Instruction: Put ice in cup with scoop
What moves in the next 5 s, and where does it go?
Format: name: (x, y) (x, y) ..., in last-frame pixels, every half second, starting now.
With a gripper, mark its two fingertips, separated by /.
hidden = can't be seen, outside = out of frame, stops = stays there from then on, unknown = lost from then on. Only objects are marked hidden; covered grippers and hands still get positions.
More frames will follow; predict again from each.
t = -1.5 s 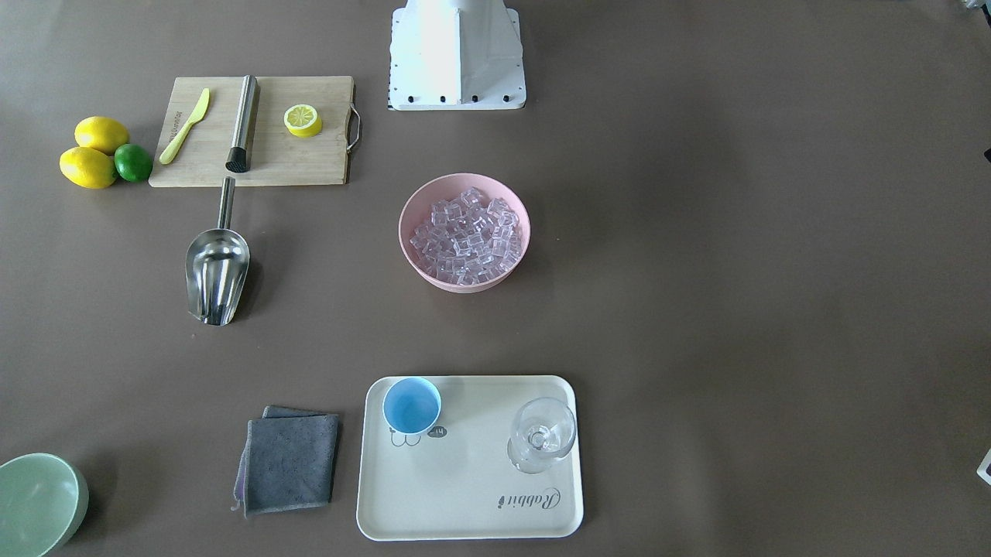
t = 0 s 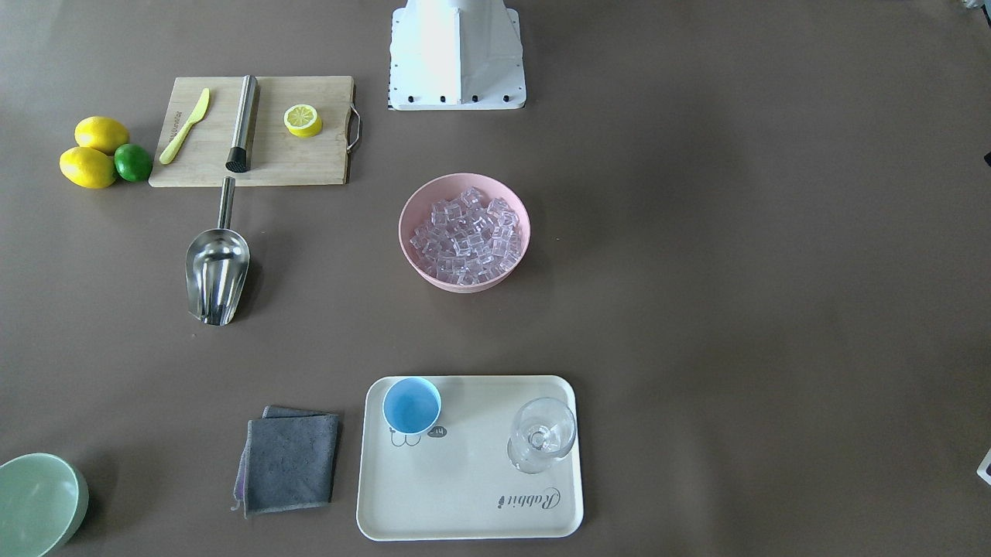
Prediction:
robot's left gripper: outside outside outside outside/(981, 159) (969, 186)/(912, 174) (866, 199)/(817, 171) (766, 218)/(725, 179) (697, 235)/(666, 191) (638, 242)/(620, 196) (614, 248)/(600, 202) (605, 262)/(598, 217)
robot's right gripper: outside outside (63, 201)/outside (200, 199)/(138, 202) (248, 200)/(192, 201) (252, 205)/(198, 204) (252, 203)/(203, 200) (247, 203)/(217, 202) (246, 203)/(221, 201) (241, 202)/(229, 201) (235, 201)/(223, 202)

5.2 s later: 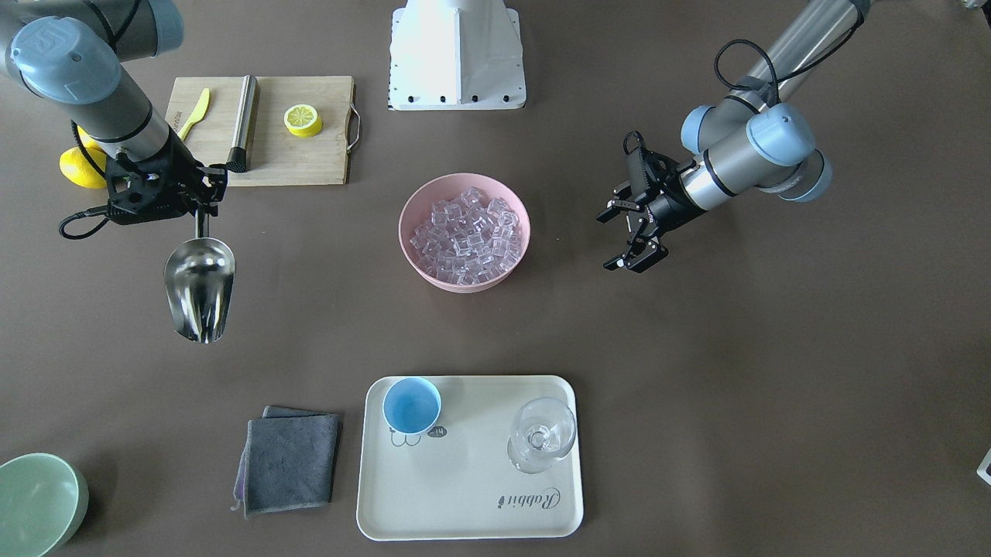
metal scoop: (200, 275) (170, 281) (148, 281) (178, 245) (209, 229) (239, 217) (269, 206) (305, 190) (342, 174) (379, 159) (395, 166)
robot's left gripper: (607, 264)/(601, 220) (594, 273)/(588, 229) (574, 269)/(570, 224) (556, 263)/(554, 218) (548, 262)/(545, 217) stops
robot's right gripper: (216, 212)/(203, 214) (130, 231)/(114, 236) (117, 218)/(102, 225) (113, 183)/(99, 193) (123, 164)/(111, 175) (128, 166)/(116, 177) (171, 158)/(162, 170) (248, 113)/(243, 125) (274, 94)/(268, 107) (304, 95)/(297, 108) (322, 100)/(315, 113)

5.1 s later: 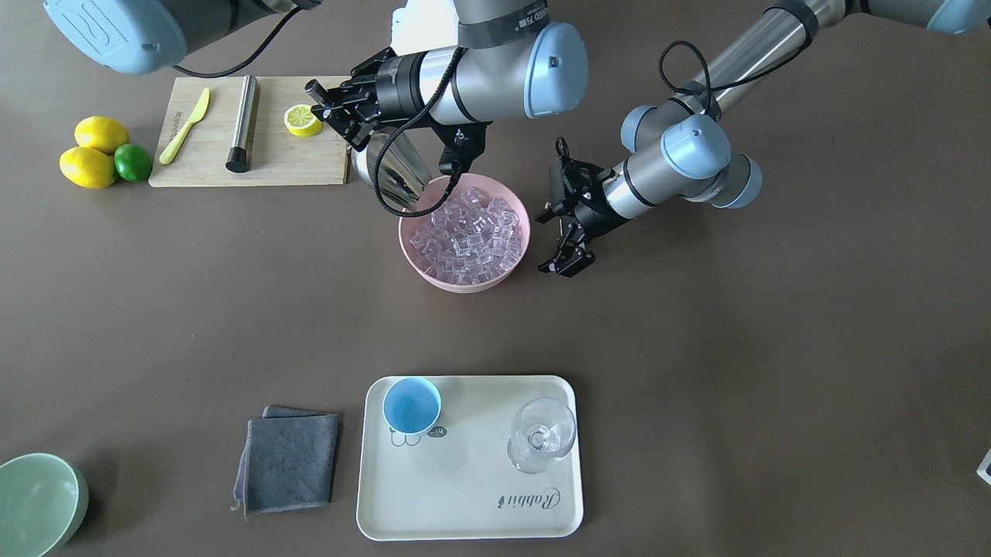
metal scoop: (396, 167) (405, 172) (409, 181) (411, 194) (413, 206) (419, 217) (422, 222) (422, 223) (423, 224) (427, 220) (431, 216)
robot's right gripper: (324, 100)/(318, 113) (339, 103)/(333, 115) (341, 119)/(336, 132) (332, 135)/(328, 147) (345, 150)/(340, 161) (354, 165)/(350, 177) (351, 182)/(347, 193) (348, 191)/(345, 202) (343, 197)/(341, 208) (349, 201)/(347, 212) (351, 204)/(350, 214)

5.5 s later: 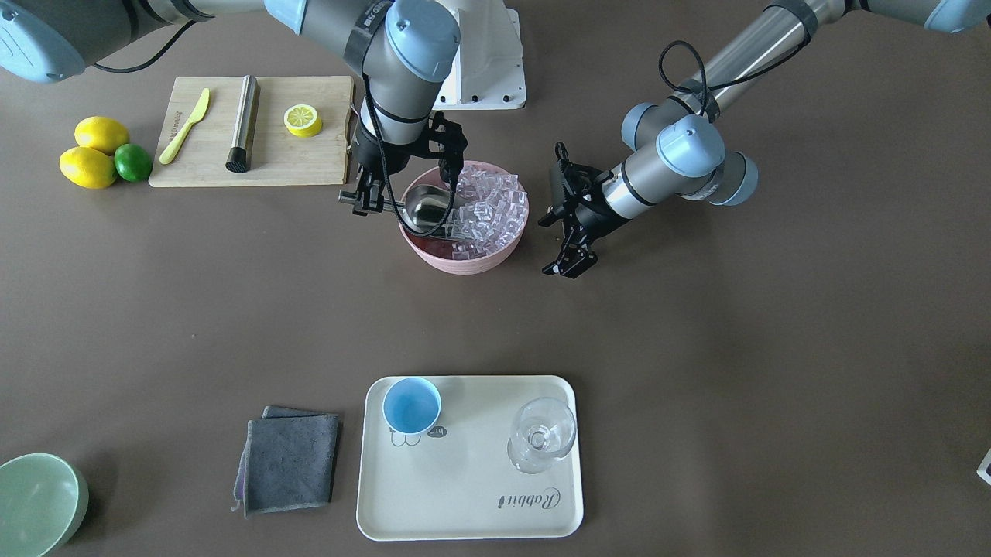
metal scoop: (435, 212) (437, 214) (438, 216) (443, 219) (447, 220) (448, 221) (449, 221) (448, 219) (443, 217) (430, 229) (414, 255)
robot's right gripper: (360, 202)/(360, 212) (363, 201)/(363, 212) (361, 209)/(361, 220) (364, 214)/(364, 225) (371, 214)/(371, 225) (375, 217)/(375, 229) (373, 221)/(374, 233) (367, 225)/(368, 237) (366, 224)/(366, 236) (353, 226)/(352, 238) (343, 234)/(339, 247)

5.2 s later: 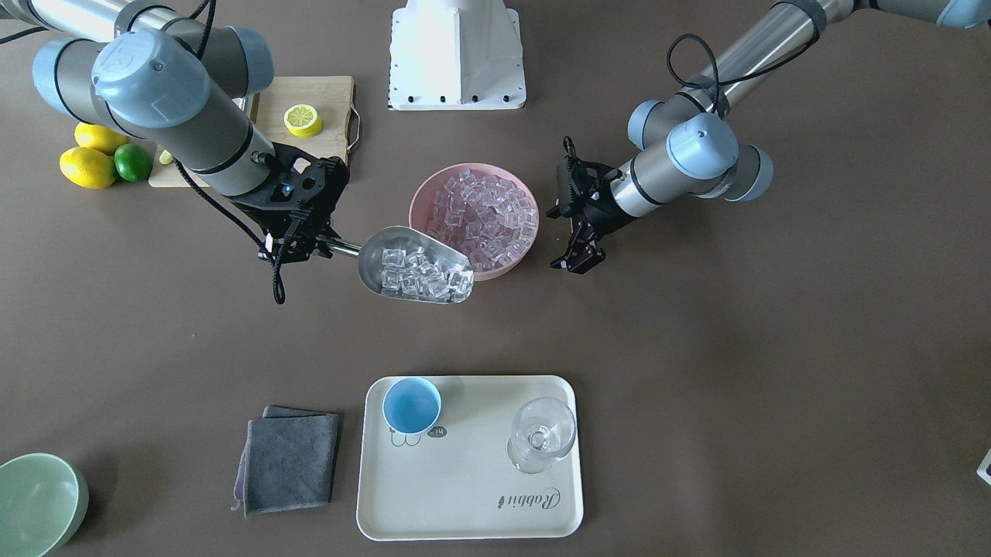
metal scoop: (407, 265) (386, 310) (372, 357) (369, 369) (373, 356) (375, 344) (376, 331) (375, 323) (373, 321) (369, 319) (312, 308)
robot's left gripper: (556, 262)/(552, 216) (580, 263)/(574, 215) (626, 250)/(614, 200) (677, 227)/(655, 179) (741, 216)/(709, 172) (823, 206)/(778, 169) (906, 197)/(849, 168) (981, 185)/(916, 164) outside/(968, 164) outside outside
robot's right gripper: (336, 241)/(330, 253) (311, 256)/(301, 267) (321, 277)/(307, 285) (326, 285)/(311, 292) (331, 259)/(316, 266) (339, 243)/(324, 250) (334, 236)/(319, 242) (334, 223)/(320, 230) (330, 224)/(315, 232) (324, 224)/(310, 231) (288, 215)/(274, 222)

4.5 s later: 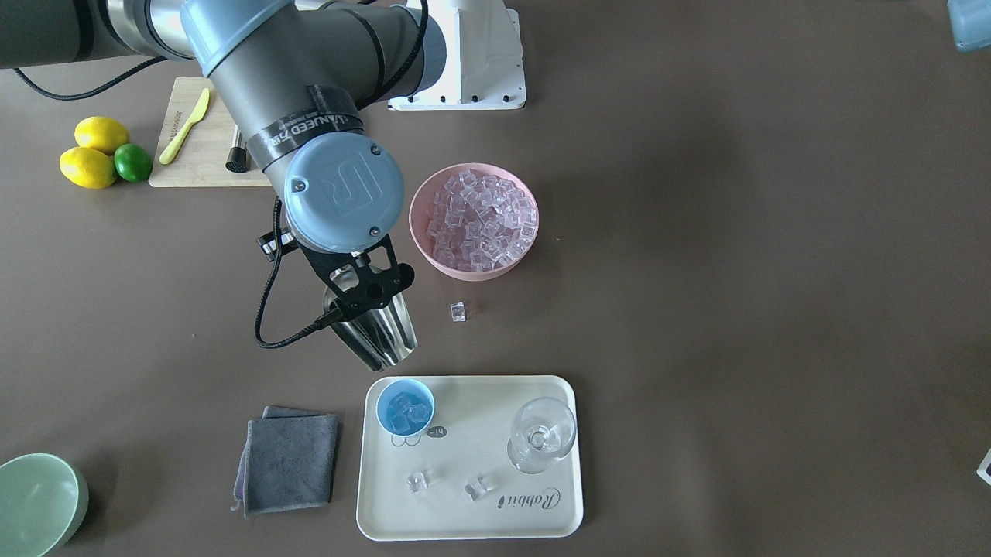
metal scoop: (369, 319) (309, 308) (249, 297) (194, 285) (208, 271) (220, 268) (231, 266) stops
robot's right gripper: (324, 223)/(309, 231) (285, 214)/(270, 221) (230, 199)/(213, 201) (221, 209)/(206, 208) (234, 201)/(221, 200) (248, 197)/(235, 196) (254, 206)/(242, 205) (256, 208)/(244, 207) (258, 207)/(246, 207) (273, 205)/(229, 205) (271, 205)/(216, 206)

